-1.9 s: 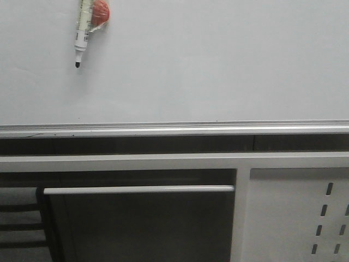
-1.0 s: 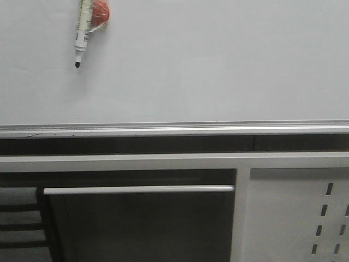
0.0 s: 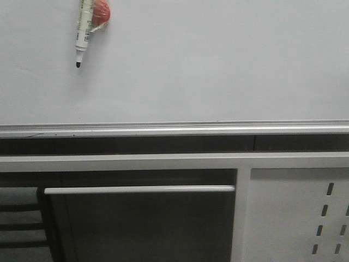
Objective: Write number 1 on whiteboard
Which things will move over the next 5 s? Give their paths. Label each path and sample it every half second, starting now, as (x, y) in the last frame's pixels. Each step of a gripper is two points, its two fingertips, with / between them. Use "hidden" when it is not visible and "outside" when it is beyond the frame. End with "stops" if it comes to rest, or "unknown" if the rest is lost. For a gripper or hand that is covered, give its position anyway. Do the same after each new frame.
white marker with taped red magnet: (87, 23) (87, 23) (87, 23) (87, 23) (96, 27) (137, 48) (175, 65) (201, 71) (210, 50) (221, 67) (229, 22)
left black gripper: outside outside (38, 5)/(32, 0) (94, 11)/(86, 3) (108, 24)/(101, 19) (146, 57)/(139, 47) (182, 81)/(175, 67) (208, 89)/(200, 74) (218, 63)/(210, 50) (217, 56)/(204, 30) outside

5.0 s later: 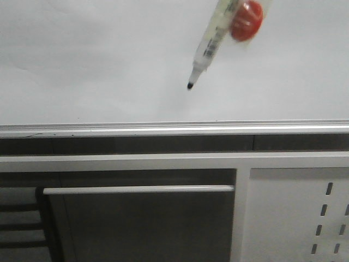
white marker with taped red magnet: (229, 22) (268, 0) (225, 0) (218, 0) (205, 11) (191, 23) (166, 27) (137, 28) (135, 36) (122, 37) (68, 30)
left black gripper: outside outside outside outside outside outside outside (139, 20)/(134, 10) (144, 35)/(137, 25) (133, 40)/(126, 30) (80, 32)/(73, 26)

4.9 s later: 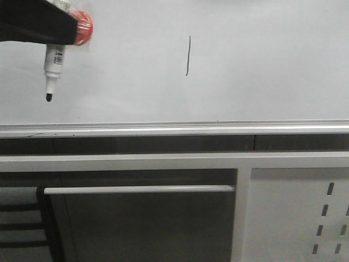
white marker with taped red magnet: (63, 30) (87, 31) (110, 26) (111, 29) (92, 30) (71, 31) stops
left black gripper: (76, 32)/(69, 26) (97, 32)/(91, 26) (118, 27)/(112, 22) (120, 30)/(113, 25) (102, 31)/(99, 20) (82, 32)/(84, 14) (82, 34)/(83, 16) (76, 27)/(73, 10) outside outside outside

